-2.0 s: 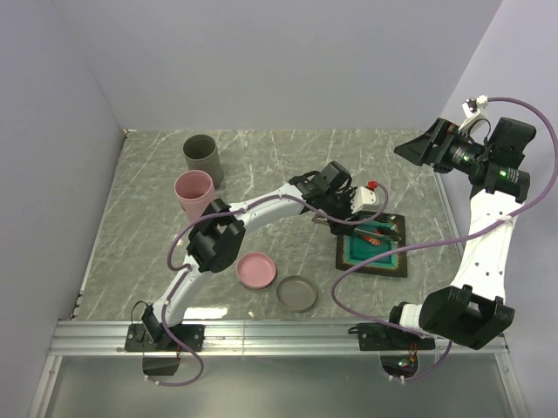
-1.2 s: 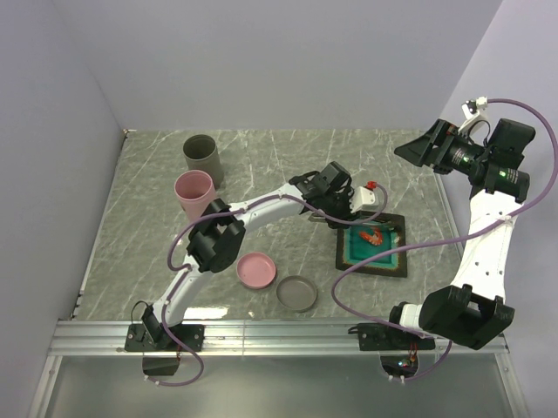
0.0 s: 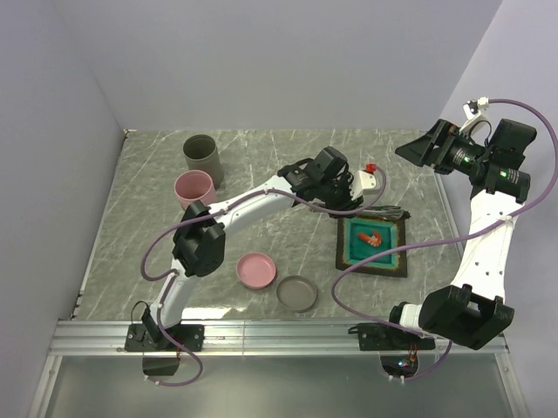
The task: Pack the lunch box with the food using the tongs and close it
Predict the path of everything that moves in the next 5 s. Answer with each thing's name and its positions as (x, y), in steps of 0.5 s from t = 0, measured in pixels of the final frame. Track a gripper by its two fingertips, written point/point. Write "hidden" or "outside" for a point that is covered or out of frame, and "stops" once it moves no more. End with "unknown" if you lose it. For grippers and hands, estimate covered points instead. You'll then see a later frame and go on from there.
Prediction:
metal tongs: (357, 210) (313, 191) (236, 154) (170, 145) (168, 157) (170, 157) (223, 161) (297, 197) (316, 217) (327, 221) (331, 225)
dark food piece: (402, 214) (360, 189) (279, 137) (209, 121) (206, 135) hidden hidden hidden hidden hidden hidden
robot's left gripper: (352, 210)/(353, 217) (319, 196)/(321, 203) (237, 154)/(242, 159) (166, 149)/(173, 152) (165, 165)/(172, 167) (160, 161)/(174, 167) (219, 157)/(229, 172) (295, 198)/(297, 213) (313, 211)/(312, 226) (325, 218)/(324, 231) (326, 223)/(324, 236)

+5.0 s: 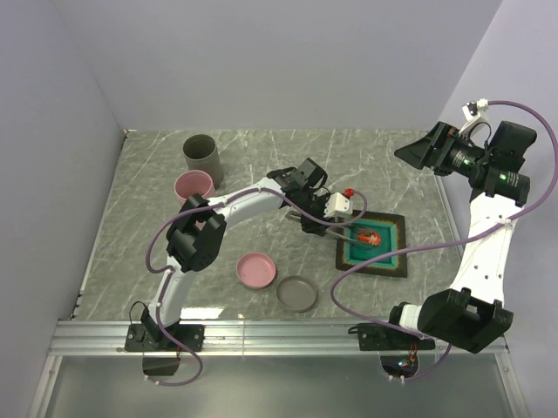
metal tongs: (331, 225) (327, 228) (329, 223) (322, 209) (280, 167) (189, 148) (162, 159) (162, 162) (158, 164) (157, 160) (169, 150)
orange shrimp: (371, 238) (371, 238) (375, 232) (370, 214) (328, 161) (237, 123) (207, 133) (207, 140) (202, 145) hidden hidden
robot's left gripper: (326, 223)/(324, 236) (322, 227)/(321, 235) (324, 223)/(323, 229) (318, 211)/(318, 217) (267, 168)/(269, 173) (182, 151)/(185, 156) (160, 164)/(164, 168) (159, 168)/(163, 171) (156, 168)/(161, 173) (153, 160)/(161, 167) (151, 146)/(160, 152)

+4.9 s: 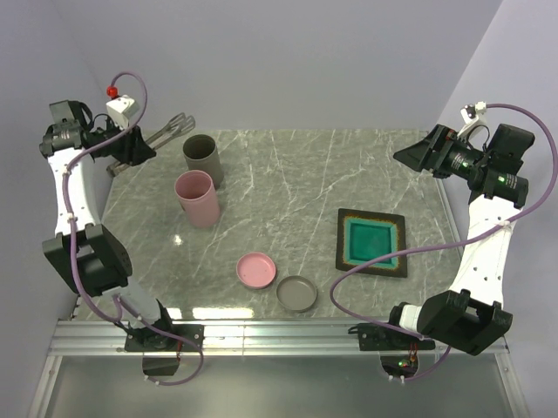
metal tongs: (152, 145) (246, 172) (317, 204) (357, 221) (370, 234) (371, 238) stops
robot's left gripper: (147, 147)/(156, 153) (237, 167)/(240, 179) (320, 203)/(319, 215) (362, 216)/(362, 228) (368, 229)/(366, 244) (367, 231)/(365, 248) (363, 233)/(361, 253) (364, 227)/(363, 252) (369, 196)/(371, 225) (287, 142)/(300, 168) (173, 121)/(198, 138)
robot's right gripper: (395, 154)/(414, 159) (395, 154)/(414, 159) (400, 148)/(419, 153) (407, 140)/(428, 145) (407, 140)/(427, 145) (407, 141)/(427, 146) (406, 141)/(426, 147) (406, 142)/(426, 147) (406, 142)/(428, 145) (389, 159)/(412, 148) (300, 233)/(312, 207)

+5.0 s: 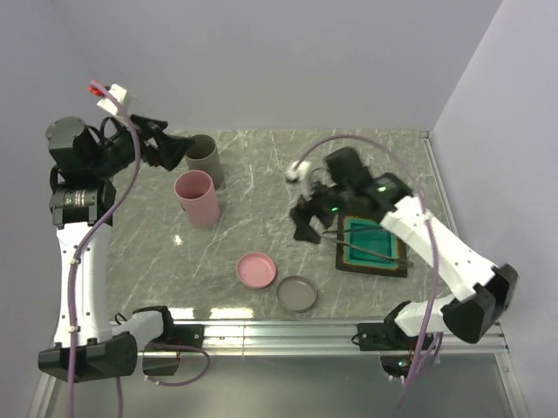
pink lid: (256, 270) (256, 270) (256, 270) (256, 270) (258, 241) (267, 173) (271, 146) (272, 145) (268, 150) (265, 154) (259, 154)
robot's left gripper: (168, 124)/(194, 139) (160, 151)/(182, 154) (162, 154)/(183, 157) (164, 156)/(184, 159) (165, 155)/(185, 159) (185, 149)/(200, 156) (222, 147)/(232, 163) (244, 142)/(251, 150) (256, 144)/(261, 152) (256, 143)/(258, 145) (253, 147)/(253, 147)
robot's right gripper: (295, 237)/(306, 211) (256, 287)/(260, 266) (249, 294)/(253, 275) (248, 289)/(250, 283) (248, 278)/(248, 278) (262, 177)/(262, 177) (274, 143)/(274, 143) (279, 134)/(279, 134) (274, 138)/(274, 138) (270, 141)/(270, 141) (271, 138)/(265, 149)

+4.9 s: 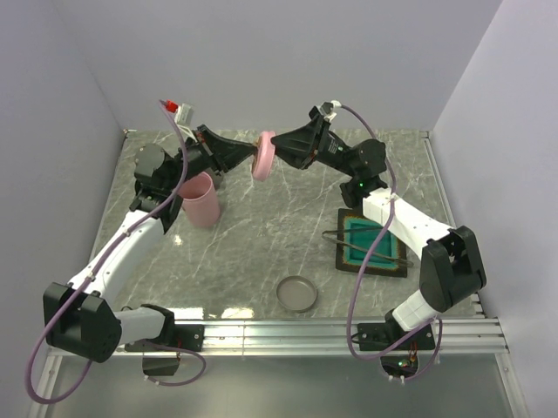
pink lid: (263, 156) (230, 141) (192, 172) (193, 178) (194, 186) (193, 192) (187, 207) stops
pink cylindrical container: (198, 199) (198, 199) (198, 199) (198, 199) (198, 200) (197, 206) (192, 221) stops
robot's left gripper: (255, 146)/(255, 146) (223, 131)/(223, 131) (193, 162)/(193, 162) (195, 173)/(195, 173) (196, 178)/(196, 178) (194, 184)/(194, 184) (189, 199)/(189, 199) (183, 193)/(197, 200) (197, 161)/(218, 172) (211, 159)/(228, 171) (214, 163)/(230, 174)
robot's right gripper: (271, 138)/(267, 145) (276, 140)/(282, 149) (284, 153)/(295, 158) (285, 153)/(296, 157) (286, 153)/(296, 157) (287, 153)/(297, 157) (287, 156)/(297, 159) (298, 186)/(313, 178) (303, 287)/(305, 261) (310, 315)/(300, 290) (310, 309)/(302, 297)

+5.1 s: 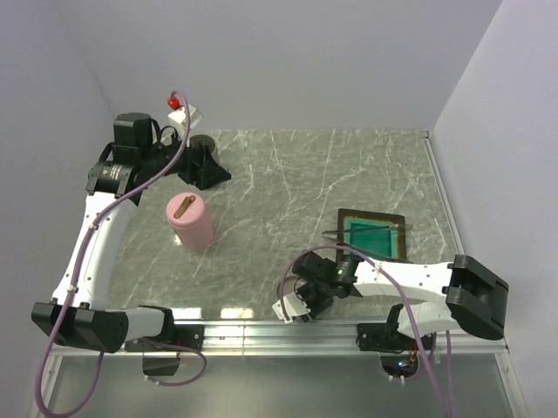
grey lid: (296, 293) (291, 269) (280, 229) (279, 195) (284, 181) (281, 183) (278, 187) (277, 190) (269, 177) (240, 146) (199, 138)
robot's left gripper: (215, 163)/(230, 175) (217, 164)/(232, 175) (215, 148)/(230, 160) (226, 143)/(233, 159) (238, 158)/(241, 176) (260, 169)/(260, 187) (269, 176)/(268, 194) (270, 180)/(270, 185) (267, 179)/(267, 179) (233, 136)/(233, 136) (194, 132)/(195, 133)
robot's right gripper: (311, 308)/(305, 299) (292, 299)/(292, 299) (276, 248)/(276, 248) (282, 197)/(282, 197) (289, 171)/(289, 171) (286, 173)/(286, 173) (282, 178)/(282, 178) (281, 179)/(281, 179) (288, 166)/(281, 179) (294, 149)/(301, 157) (305, 193)/(322, 188)

